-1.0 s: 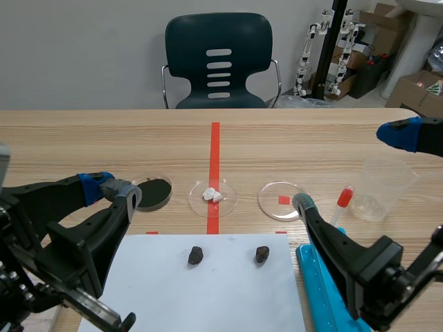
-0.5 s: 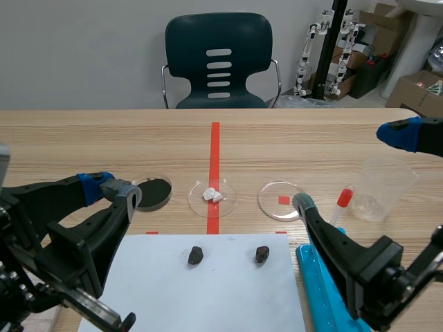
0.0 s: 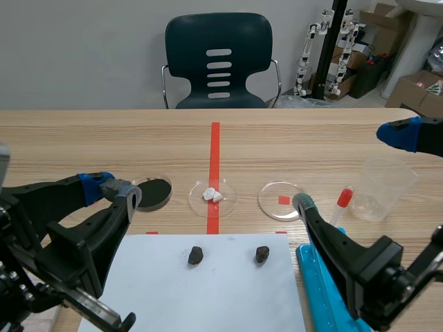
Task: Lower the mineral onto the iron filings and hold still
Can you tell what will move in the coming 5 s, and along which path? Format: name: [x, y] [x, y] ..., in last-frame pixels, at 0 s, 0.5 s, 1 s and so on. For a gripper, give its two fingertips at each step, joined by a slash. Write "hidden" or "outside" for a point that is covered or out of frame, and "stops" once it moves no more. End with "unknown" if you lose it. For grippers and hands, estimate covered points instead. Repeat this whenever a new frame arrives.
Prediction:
gray mineral rock: [116, 190] [116, 190] [126, 186] [136, 182] hidden hidden hidden hidden hidden hidden hidden
robot's left gripper: [119, 182]/[134, 189] [119, 182]/[134, 189] [119, 182]/[134, 189] [135, 182]/[148, 187] [147, 197]/[157, 200] [158, 174]/[167, 175] [154, 173]/[163, 174] [148, 183]/[156, 183] [149, 186]/[158, 186] [145, 186]/[153, 186] [145, 186]/[153, 186]

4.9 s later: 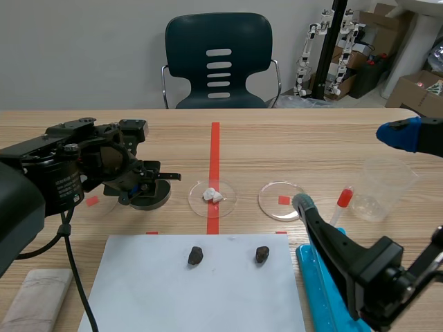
gray mineral rock: hidden hidden hidden hidden hidden hidden [137, 183] [137, 198] [136, 205] stops
robot's left gripper: [145, 186]/[153, 186] [145, 187]/[153, 186] [145, 186]/[153, 186] [146, 181]/[155, 180] [143, 127]/[153, 128] [141, 106]/[154, 111] [139, 169]/[152, 178] [139, 196]/[152, 205] stops

